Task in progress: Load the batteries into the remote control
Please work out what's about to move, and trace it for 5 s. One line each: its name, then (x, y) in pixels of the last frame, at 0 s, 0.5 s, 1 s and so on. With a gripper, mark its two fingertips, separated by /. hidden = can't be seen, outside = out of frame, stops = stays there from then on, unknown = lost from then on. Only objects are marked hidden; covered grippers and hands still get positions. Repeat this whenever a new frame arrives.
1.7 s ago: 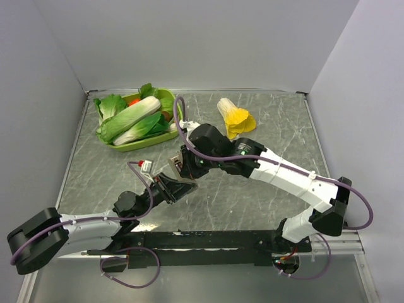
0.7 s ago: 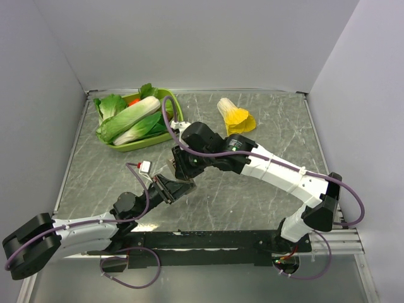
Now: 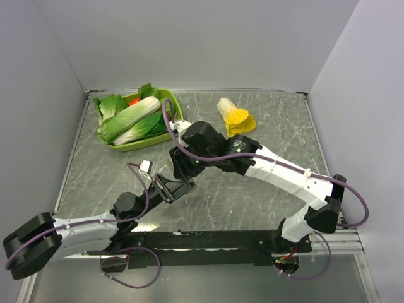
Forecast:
robot's right gripper: (175, 175)/(183, 169) (184, 182)/(187, 167) (180, 187)/(179, 173) (180, 182)/(178, 170) (179, 182)/(178, 172) (178, 181)/(177, 172) (177, 185)/(175, 171) (182, 180)/(181, 167) stops

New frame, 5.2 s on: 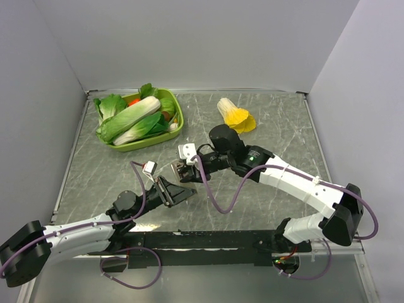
robot's right gripper: (180, 181)/(179, 174) (174, 183)/(173, 178) (171, 182)/(169, 173) (170, 183)/(168, 171) (172, 183)/(170, 170) (181, 180)/(180, 170) (181, 183)/(181, 176) (181, 186)/(180, 180) (179, 185)/(178, 180) (180, 184)/(179, 174) (185, 179)/(186, 171)

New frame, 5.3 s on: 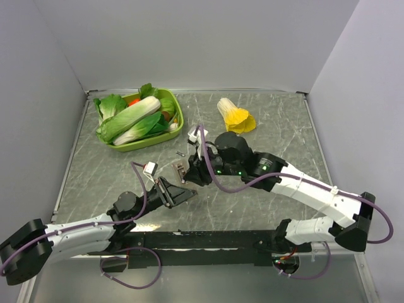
robot's right gripper: (184, 177)/(187, 172) (180, 176)/(184, 173) (179, 178)/(183, 175) (179, 179)/(181, 178) (181, 179)/(182, 178) (181, 180)/(184, 178) (179, 181)/(183, 179) (175, 182)/(182, 177) (174, 181)/(181, 177) (173, 181)/(181, 175) (168, 181)/(183, 168)

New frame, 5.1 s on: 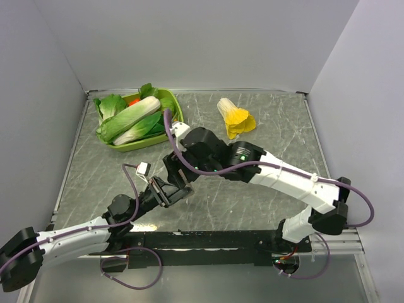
robot's right gripper: (169, 180)/(183, 167) (191, 182)/(193, 164) (182, 187)/(179, 171) (179, 185)/(176, 173) (178, 184)/(176, 174) (176, 182)/(175, 174) (172, 185)/(171, 178) (174, 186)/(171, 174) (174, 174)/(177, 161) (178, 172)/(183, 166) (176, 175)/(179, 172)

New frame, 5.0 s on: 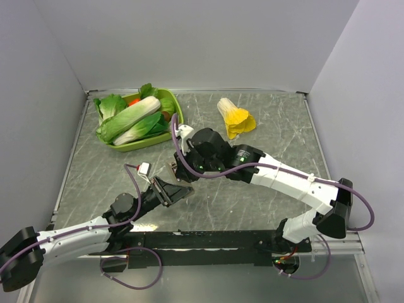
beige remote control: (179, 177) (179, 177) (179, 177) (179, 177) (179, 178) (180, 178) (179, 178) (178, 179) (177, 180) (175, 179) (167, 176)
robot's left gripper: (191, 187)/(191, 187) (191, 187)/(191, 187) (191, 187)/(191, 187) (191, 188)/(191, 187) (191, 189)/(191, 189) (192, 191)/(192, 190) (192, 191)/(192, 190) (191, 191)/(192, 190) (189, 191)/(190, 191) (187, 193)/(188, 192) (173, 180)/(175, 179)
robot's right gripper: (176, 175)/(179, 172) (174, 175)/(176, 173) (171, 176)/(177, 169) (182, 186)/(184, 173) (181, 184)/(180, 174) (180, 185)/(178, 176) (179, 183)/(178, 176) (178, 182)/(177, 177) (176, 183)/(176, 179) (173, 180)/(173, 180) (183, 159)/(189, 149)

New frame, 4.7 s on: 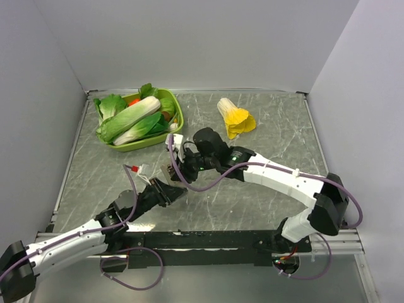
beige remote control: (174, 179) (161, 174) (157, 171) stops
robot's left gripper: (184, 188)/(185, 188) (168, 184)/(170, 183) (168, 180)/(170, 180) (167, 184)/(169, 183) stops
robot's right gripper: (171, 178)/(173, 172) (191, 152)/(196, 145) (183, 155)/(188, 150) (179, 153)/(182, 149) (178, 155)/(182, 151) (170, 159)/(176, 152) (174, 160)/(177, 157) (180, 161)/(180, 161) (211, 181)/(211, 181) (217, 189)/(221, 187) (217, 195)/(223, 192)

